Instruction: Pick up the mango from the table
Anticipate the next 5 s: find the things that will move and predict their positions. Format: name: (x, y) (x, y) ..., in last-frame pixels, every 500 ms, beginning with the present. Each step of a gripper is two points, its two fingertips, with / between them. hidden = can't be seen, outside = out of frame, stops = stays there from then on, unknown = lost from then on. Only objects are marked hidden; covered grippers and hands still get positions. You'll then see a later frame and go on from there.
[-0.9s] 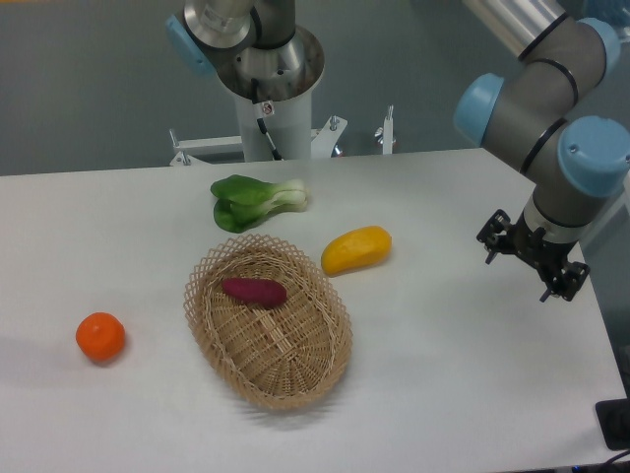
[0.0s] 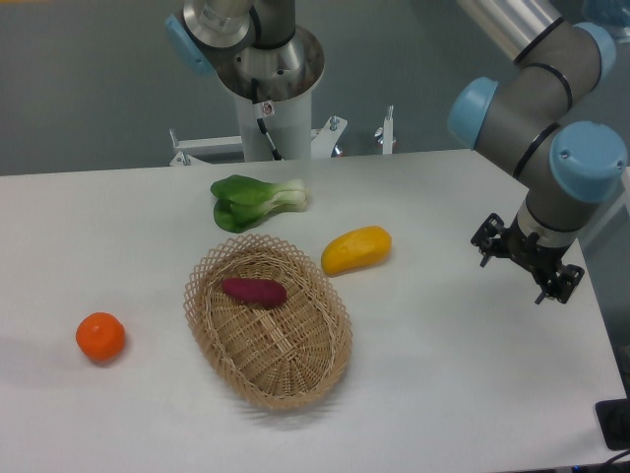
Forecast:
yellow mango: (356, 249) (356, 249) (356, 249) (356, 249) (356, 249) (356, 249) (356, 250) (356, 251) (356, 253) (378, 256) (405, 259)
gripper: (537, 297)/(488, 263) (534, 295)/(484, 263) (493, 288)/(447, 254) (456, 285)/(414, 250) (441, 286)/(401, 252) (406, 269)/(370, 234) (379, 260)/(347, 224) (373, 268)/(341, 233) (371, 264)/(340, 231) (388, 258)/(368, 239) (407, 267)/(386, 247)

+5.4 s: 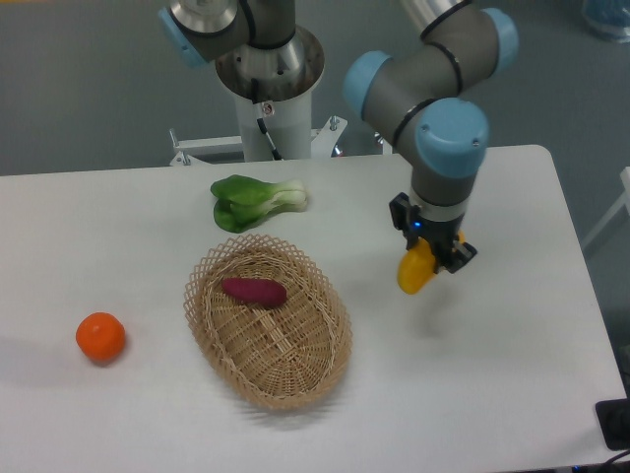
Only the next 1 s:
yellow mango: (426, 262) (452, 278) (477, 294)
gripper: (434, 264)/(411, 245) (474, 293)/(447, 276) (505, 302)/(476, 285)

